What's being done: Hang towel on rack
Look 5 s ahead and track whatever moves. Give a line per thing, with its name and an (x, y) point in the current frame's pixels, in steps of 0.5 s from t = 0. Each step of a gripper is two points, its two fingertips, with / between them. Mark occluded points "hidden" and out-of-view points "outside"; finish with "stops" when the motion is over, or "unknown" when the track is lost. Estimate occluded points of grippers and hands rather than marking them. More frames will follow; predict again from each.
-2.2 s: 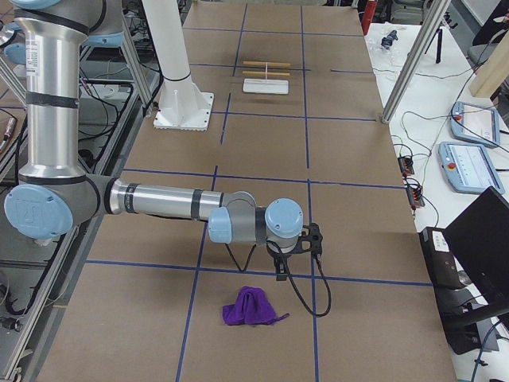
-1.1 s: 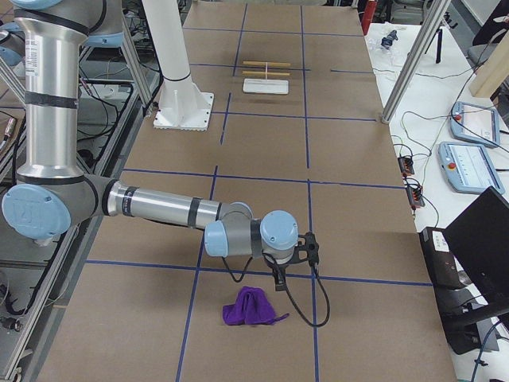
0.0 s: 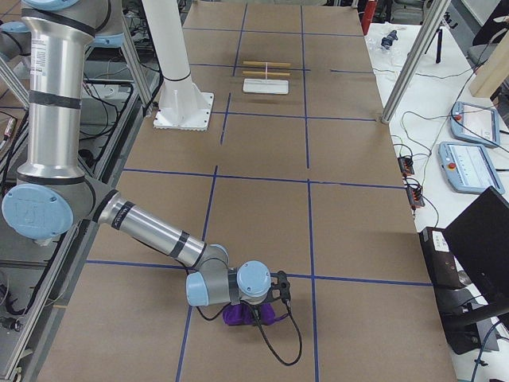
purple towel: (251, 308) (251, 308) (270, 287) (292, 263) (311, 234) (309, 170) (306, 106) (301, 66) (292, 53) (282, 50) (280, 48)
robot's left gripper: outside/(291, 1) outside/(291, 1) outside/(291, 1) outside outside outside (319, 9)/(317, 12) (312, 35)/(316, 34) (301, 49)/(310, 46) (292, 53)/(304, 50) (281, 60)/(293, 58)
robot's right gripper: (251, 288)/(256, 316) (251, 290)/(255, 313) (254, 298)/(255, 303) (271, 279)/(272, 283) (319, 224)/(321, 226) (330, 144)/(331, 147) (312, 91)/(314, 93) (301, 57)/(302, 59) (290, 45)/(291, 48) (280, 44)/(281, 46) (278, 42)/(279, 44)

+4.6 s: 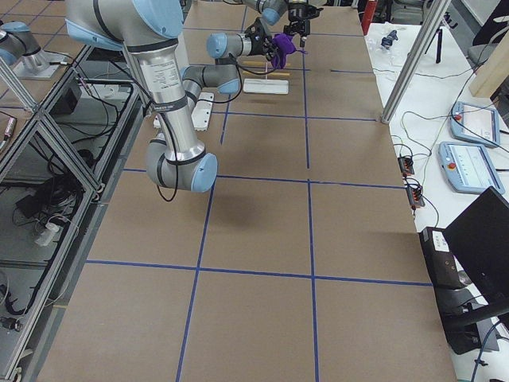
purple towel: (281, 49) (280, 47) (279, 45) (279, 44) (279, 43) (276, 53) (272, 70) (274, 70) (277, 69) (272, 57) (281, 54)
robot's left gripper: (290, 54)/(302, 51) (280, 61)/(292, 58) (278, 61)/(289, 58) (279, 63)/(283, 61) (281, 63)/(281, 63) (281, 63)/(281, 63) (281, 63)/(282, 63) (281, 62)/(281, 62) (280, 59)/(280, 59) (282, 48)/(283, 47) (291, 39)/(291, 39)
robot's right gripper: (280, 44)/(281, 46) (278, 42)/(279, 44) (277, 40)/(278, 42) (277, 38)/(278, 41) (276, 37)/(277, 39) (273, 32)/(277, 41) (265, 24)/(275, 44) (262, 31)/(273, 51) (277, 62)/(289, 81) (304, 125)/(315, 147) (286, 179)/(293, 202)

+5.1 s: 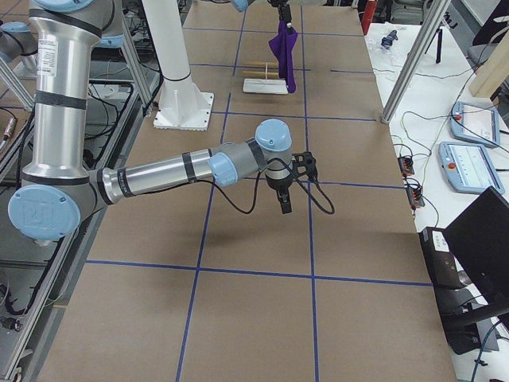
purple towel: (285, 54) (275, 57) (266, 59) (259, 57) (261, 64) (264, 70) stops
robot's left gripper: (292, 38)/(292, 38) (286, 33)/(286, 33) (271, 44)/(271, 44) (268, 40)/(268, 40) (276, 33)/(276, 34) (282, 37)/(282, 38) (281, 38)/(285, 43) (287, 30)/(288, 40) (299, 17)/(297, 27) (303, 3)/(299, 13) outside/(294, 7)
robot's right gripper: (280, 187)/(286, 210) (269, 203)/(271, 227) (263, 214)/(266, 239) (265, 218)/(267, 244) (264, 223)/(266, 249) stops

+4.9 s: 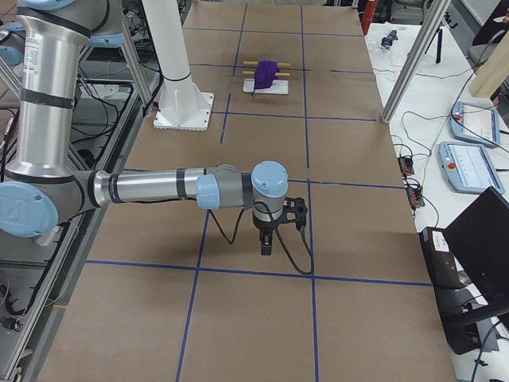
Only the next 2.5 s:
robot's right gripper: (265, 224)/(265, 251) (265, 226)/(265, 253) (265, 233)/(263, 261) (269, 236)/(266, 264) (275, 239)/(271, 267) (275, 239)/(271, 268)

